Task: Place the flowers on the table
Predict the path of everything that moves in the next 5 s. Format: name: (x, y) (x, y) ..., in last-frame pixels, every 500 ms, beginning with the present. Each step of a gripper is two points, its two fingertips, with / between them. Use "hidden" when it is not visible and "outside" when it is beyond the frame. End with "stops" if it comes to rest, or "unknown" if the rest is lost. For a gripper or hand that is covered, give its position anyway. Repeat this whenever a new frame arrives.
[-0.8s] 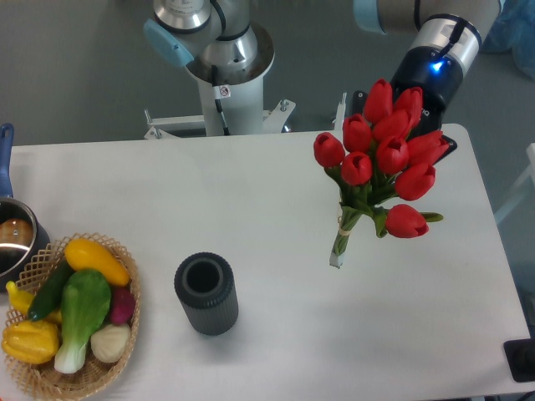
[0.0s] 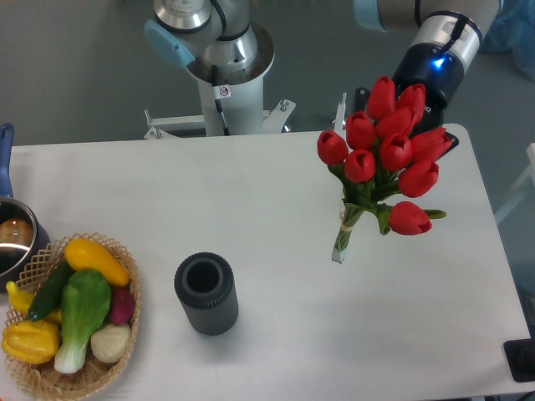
red tulip bouquet: (384, 163) (385, 165) (381, 175) (362, 210) (342, 245) (338, 262) (328, 271) (316, 277) (305, 279) (298, 275) (298, 276)
gripper: (383, 190)/(354, 175) (382, 190)/(354, 175) (392, 201)/(362, 187) (394, 220)/(367, 209) (359, 250)/(336, 241) (361, 257)/(341, 248) (354, 264)/(335, 255) (336, 262)/(319, 253) (324, 267)/(308, 257) (325, 270)/(305, 257) (333, 272)/(302, 253)

